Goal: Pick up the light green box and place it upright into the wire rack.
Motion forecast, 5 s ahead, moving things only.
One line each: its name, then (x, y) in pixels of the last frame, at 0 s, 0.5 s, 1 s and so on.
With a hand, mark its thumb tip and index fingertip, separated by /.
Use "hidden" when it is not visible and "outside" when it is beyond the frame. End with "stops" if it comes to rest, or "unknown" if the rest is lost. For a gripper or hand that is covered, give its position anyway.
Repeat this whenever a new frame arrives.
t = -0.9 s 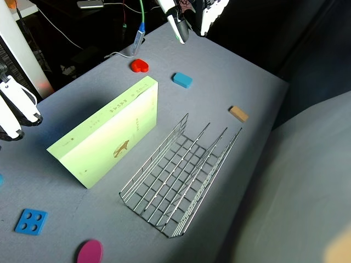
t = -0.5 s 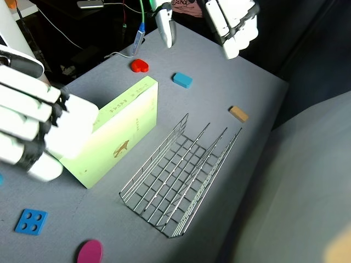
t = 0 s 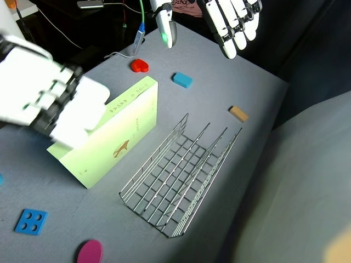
light green box: (110, 129) (110, 129) (110, 129) (110, 129) (110, 129) (110, 129) (106, 128) (104, 123) (104, 114) (133, 129) (156, 132)
left white robot hand: (58, 82)/(104, 98) (68, 87)/(125, 102) (79, 92)/(144, 107) (88, 99)/(151, 113) (92, 104)/(151, 118) (98, 109)/(146, 122) (104, 112)/(137, 122) (104, 107)/(136, 113) (100, 96)/(142, 99) (132, 107)/(181, 108) (147, 114)/(188, 115)
right white robot hand: (170, 47)/(231, 57) (174, 43)/(232, 52) (177, 40)/(234, 48) (179, 40)/(235, 47) (179, 40)/(236, 47) (180, 39)/(237, 46) (180, 38)/(237, 46) (180, 39)/(235, 47) (179, 39)/(233, 47) stops

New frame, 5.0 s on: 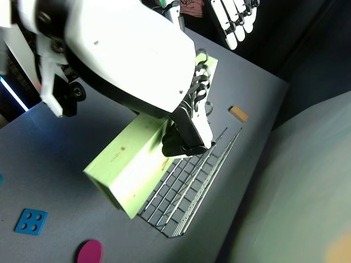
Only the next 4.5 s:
light green box: (156, 132) (166, 129) (166, 140) (171, 145) (169, 151) (168, 153) (167, 153) stops
left white robot hand: (147, 114)/(188, 115) (152, 111)/(192, 113) (156, 123)/(188, 125) (163, 130)/(192, 130) (162, 136)/(189, 138) (161, 138)/(188, 140) (157, 137)/(194, 140) (147, 133)/(205, 143) (137, 110)/(206, 124) (62, 108)/(135, 125)
right white robot hand: (179, 39)/(233, 48) (179, 39)/(232, 48) (179, 40)/(233, 49) (178, 40)/(233, 48) (175, 41)/(230, 51) (174, 42)/(229, 51) (171, 42)/(230, 52) (170, 41)/(231, 52) (165, 42)/(224, 55) (164, 40)/(220, 52)

